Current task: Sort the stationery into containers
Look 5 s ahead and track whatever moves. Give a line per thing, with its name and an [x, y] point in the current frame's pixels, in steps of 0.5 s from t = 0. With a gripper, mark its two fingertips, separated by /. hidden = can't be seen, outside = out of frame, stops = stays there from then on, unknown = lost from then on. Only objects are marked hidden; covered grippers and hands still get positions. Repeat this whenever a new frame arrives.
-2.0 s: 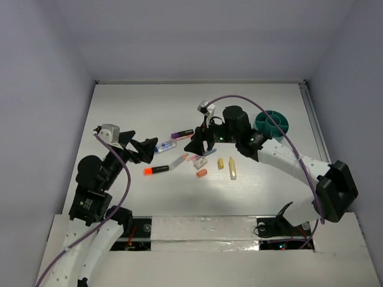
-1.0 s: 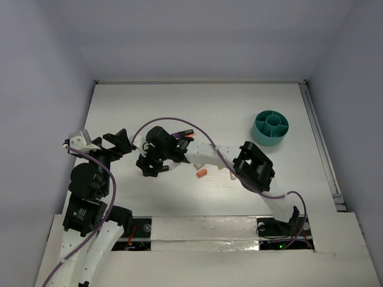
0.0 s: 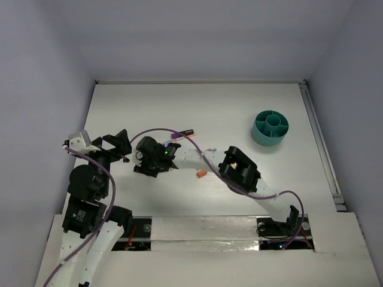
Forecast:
black highlighter with orange cap: [156, 170] [150, 170] [188, 112] [254, 99] [266, 106] [264, 106] [262, 115] [264, 117] stops
right gripper: [135, 170]/[155, 176] [141, 170]/[151, 175] [181, 106]/[186, 111] [252, 93]/[256, 97] [264, 99]/[270, 97] [262, 100]/[268, 98] [259, 104]/[271, 98] [240, 108]/[253, 105] [211, 115]/[224, 119] [182, 122]/[195, 133] [170, 124]/[184, 137]

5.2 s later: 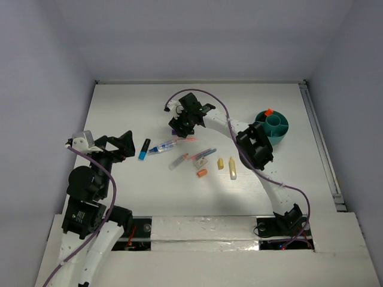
black highlighter with purple cap: [183, 132] [183, 129] [184, 126] [223, 101] [260, 101] hidden hidden hidden hidden [263, 114] [263, 114]
clear glue bottle with blue cap: [163, 147] [163, 148] [164, 150] [165, 152] [166, 154] [166, 156] stops
right gripper: [171, 124]/[184, 137] [172, 123]/[183, 133] [176, 121]/[183, 129] [218, 93]/[223, 97] [257, 98]/[263, 95] [260, 105]/[267, 102] [260, 108]/[269, 105] [257, 108]/[270, 107] [249, 106]/[264, 108] [178, 118]/[191, 124] [145, 142]/[161, 142]

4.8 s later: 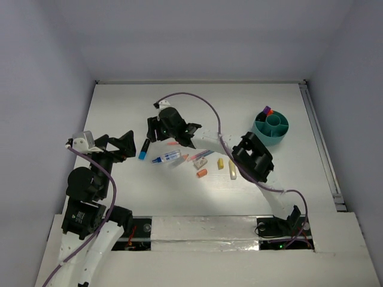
black highlighter with blue cap: [144, 149] [144, 149] [143, 149] [142, 149] hidden hidden [170, 113] [222, 105] hidden hidden hidden
right gripper: [148, 138]/[165, 139] [141, 148]/[156, 146] [137, 150]/[150, 148] [134, 151]/[145, 149] [135, 151]/[142, 150] [146, 132]/[154, 132] [158, 113]/[165, 114] [215, 102]/[223, 101] [256, 103]/[263, 101] [258, 108]/[265, 106] [257, 110]/[265, 109]

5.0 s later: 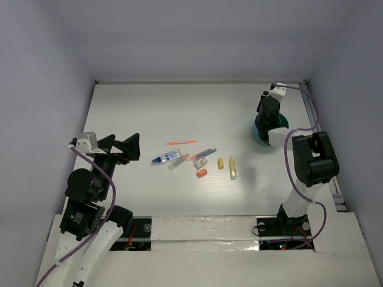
round teal desk organizer: [271, 128] [271, 128] [272, 129] [272, 130] [272, 130] [272, 130] [272, 130] [272, 130] [273, 130] [276, 132] [277, 133]
right gripper: [257, 111]/[264, 109] [258, 111]/[265, 109] [259, 109]/[266, 108] [260, 107]/[267, 106] [259, 106]/[268, 106] [261, 106]/[274, 107] [263, 105]/[283, 107] [255, 94]/[273, 96] [250, 114]/[268, 115] [253, 115]/[269, 116] [262, 108]/[283, 113]

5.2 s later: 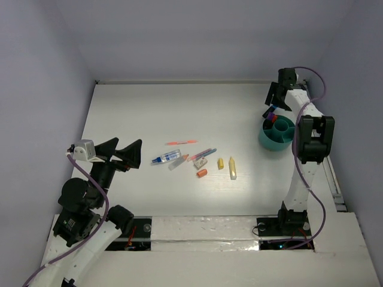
black highlighter with blue cap: [270, 111] [270, 111] [270, 111] hidden hidden [253, 95] [264, 107] [270, 114] [270, 115] [271, 114] [266, 115]
left gripper: [118, 138]/[141, 140] [118, 138]/[141, 140] [118, 138]/[141, 140] [129, 136]/[151, 139] [151, 133]/[168, 137] [181, 133]/[193, 138] [181, 136]/[193, 142] [176, 137]/[189, 144] [163, 133]/[181, 142] [154, 131]/[176, 140] [151, 129]/[174, 138]
right gripper: [266, 104]/[290, 111] [267, 107]/[286, 113] [266, 109]/[279, 114] [268, 101]/[276, 105] [267, 86]/[273, 91] [249, 97]/[254, 102] [260, 108]/[266, 111] [266, 116]/[274, 116] [266, 116]/[274, 116] [266, 115]/[275, 114] [267, 114]/[277, 111]

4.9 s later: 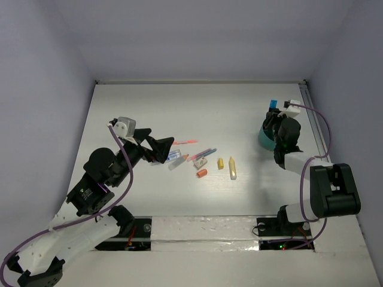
black highlighter with blue cap: [271, 112] [248, 124] [235, 121] [235, 121] [235, 121] [235, 121] [238, 118] [256, 97] hidden hidden hidden
left gripper: [151, 129]/[174, 138] [151, 129]/[174, 137] [159, 129]/[181, 137] [159, 129]/[181, 137] [156, 129]/[179, 137] [155, 130]/[178, 138] [155, 130]/[178, 138] [156, 132]/[178, 141] stops
right gripper: [267, 114]/[277, 111] [266, 113]/[276, 110] [255, 100]/[263, 112] [228, 114]/[244, 112] [220, 121]/[233, 115] [225, 120]/[233, 115] [231, 115]/[237, 112] [254, 102]/[261, 99] [261, 112]/[269, 110] [263, 117]/[271, 115] [263, 121]/[271, 119]

